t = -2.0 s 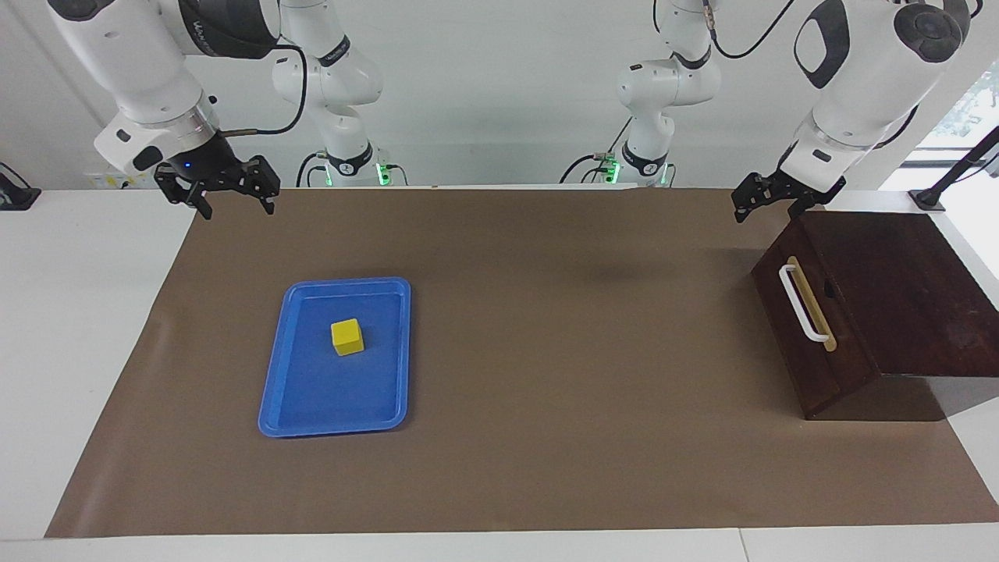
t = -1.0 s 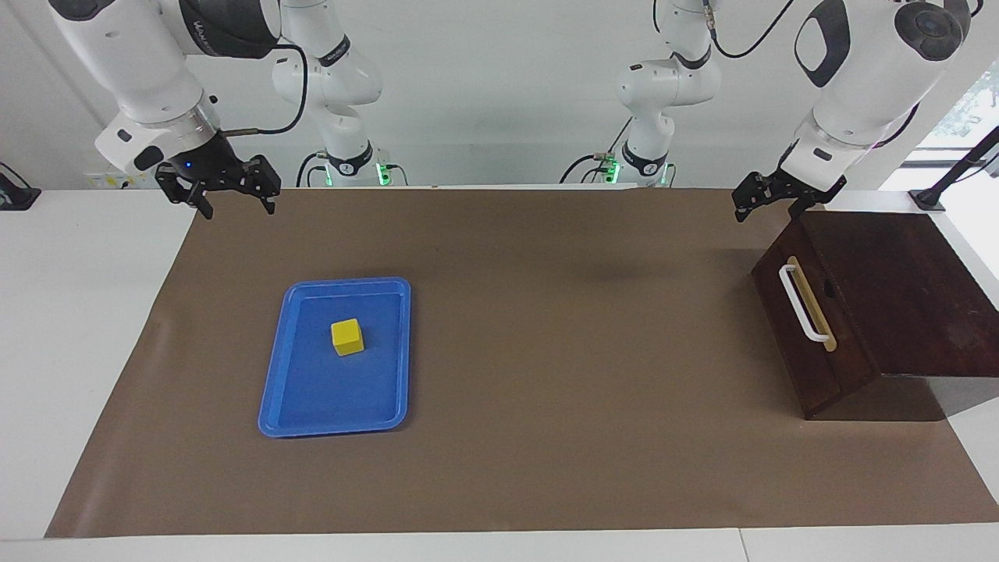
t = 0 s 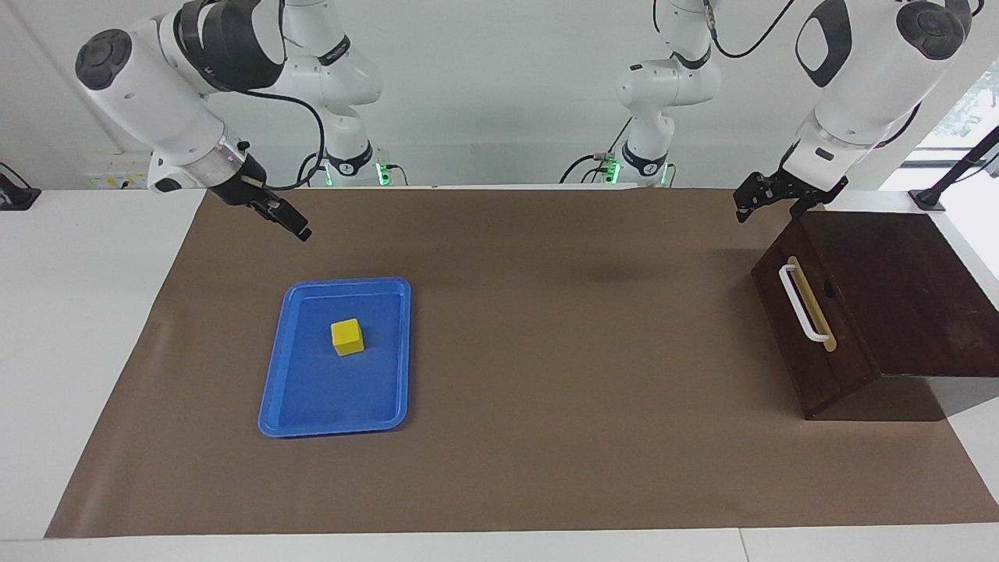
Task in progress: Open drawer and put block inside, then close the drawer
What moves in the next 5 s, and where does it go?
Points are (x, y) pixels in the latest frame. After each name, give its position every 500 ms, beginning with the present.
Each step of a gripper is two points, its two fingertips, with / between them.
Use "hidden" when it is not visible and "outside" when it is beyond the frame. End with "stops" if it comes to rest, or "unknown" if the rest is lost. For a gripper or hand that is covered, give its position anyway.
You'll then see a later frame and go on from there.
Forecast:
yellow block: (347, 337) (347, 337) (347, 337) (347, 337) (347, 337) (347, 337) (348, 335) (348, 334) (351, 331) (404, 307) (468, 279)
wooden drawer with white handle: (865, 306) (865, 306) (865, 306) (865, 306) (865, 306) (853, 306) (800, 307) (782, 308) stops
robot's left gripper: (743, 218)/(793, 214) (743, 220)/(792, 216) (748, 241)/(798, 236) (723, 286)/(776, 284) (756, 306)/(807, 301) (751, 313)/(800, 309) (680, 319)/(727, 314) (659, 314)/(705, 310) (681, 301)/(730, 293) (716, 263)/(755, 240) (711, 265)/(716, 226)
robot's right gripper: (272, 217)/(306, 236) (303, 262)/(318, 293) (325, 284)/(333, 318) (333, 305)/(339, 342) (333, 315)/(340, 350) (335, 318)/(343, 352) (339, 323)/(345, 348) (342, 327)/(347, 346) (340, 327)/(345, 347) (395, 296)/(401, 319) (463, 265)/(468, 290)

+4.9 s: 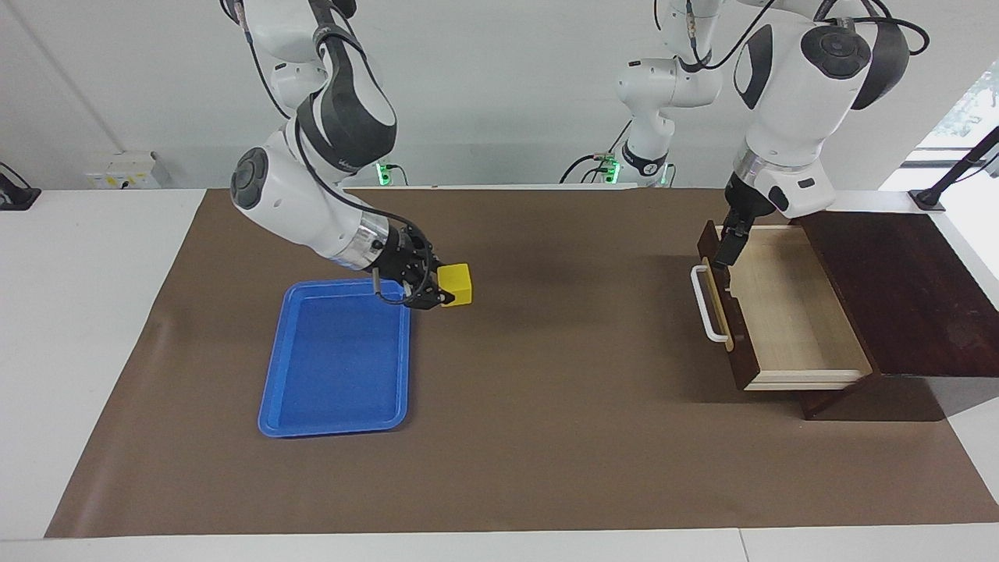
yellow block: (454, 284) (500, 267) (517, 262) (520, 261) (518, 261) (518, 261) (518, 261) (526, 260) (632, 256) (755, 263) (788, 274)
robot's left gripper: (719, 265)/(730, 227) (674, 267)/(661, 228) (585, 288)/(569, 249) (536, 284)/(521, 246) (528, 280)/(516, 247) (532, 280)/(520, 248) (531, 278)/(523, 256) (535, 278)/(526, 256) (647, 273)/(636, 248) (783, 281)/(773, 256) (805, 292)/(795, 269)
robot's right gripper: (445, 273)/(450, 298) (491, 256)/(496, 281) (504, 252)/(510, 276) (510, 249)/(517, 272) (510, 249)/(516, 273) (508, 250)/(515, 274) (508, 250)/(515, 273) (498, 242)/(509, 283) (492, 246)/(502, 287) (435, 269)/(445, 309) (342, 268)/(369, 296)

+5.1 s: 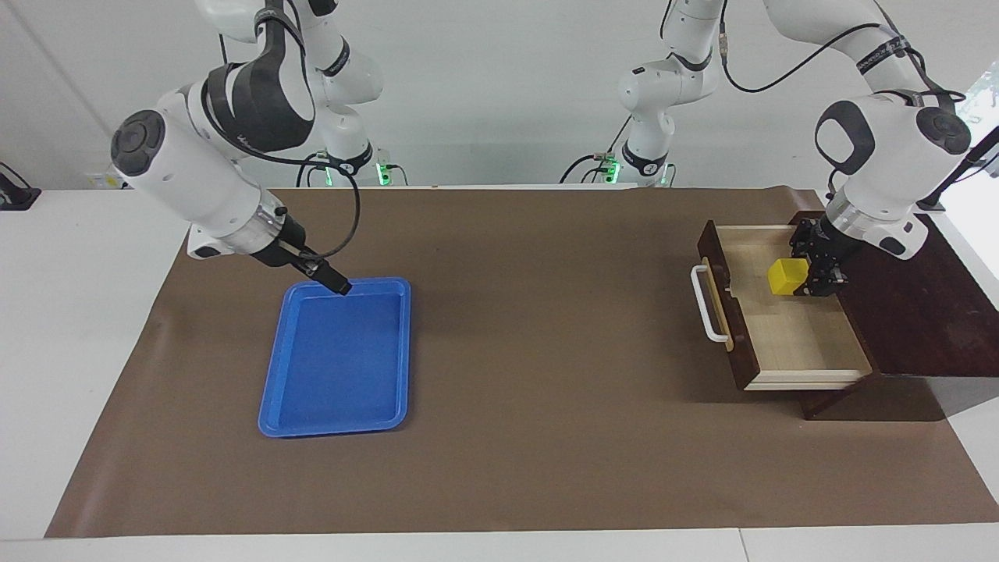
wooden drawer with white handle: (782, 308) (782, 308) (782, 308) (782, 308) (792, 308) (852, 307) (865, 306) stops
robot's left gripper: (800, 293)/(791, 271) (790, 302)/(779, 280) (796, 309)/(778, 275) (717, 315)/(703, 276) (735, 324)/(722, 285) (816, 316)/(800, 277) (826, 308)/(814, 268) (792, 244)/(809, 210) (762, 228)/(803, 210) (757, 225)/(805, 218) (750, 218)/(800, 214)
robot's right gripper: (314, 265)/(346, 289) (222, 237)/(272, 242) (184, 181)/(242, 181) (194, 202)/(250, 202) stops

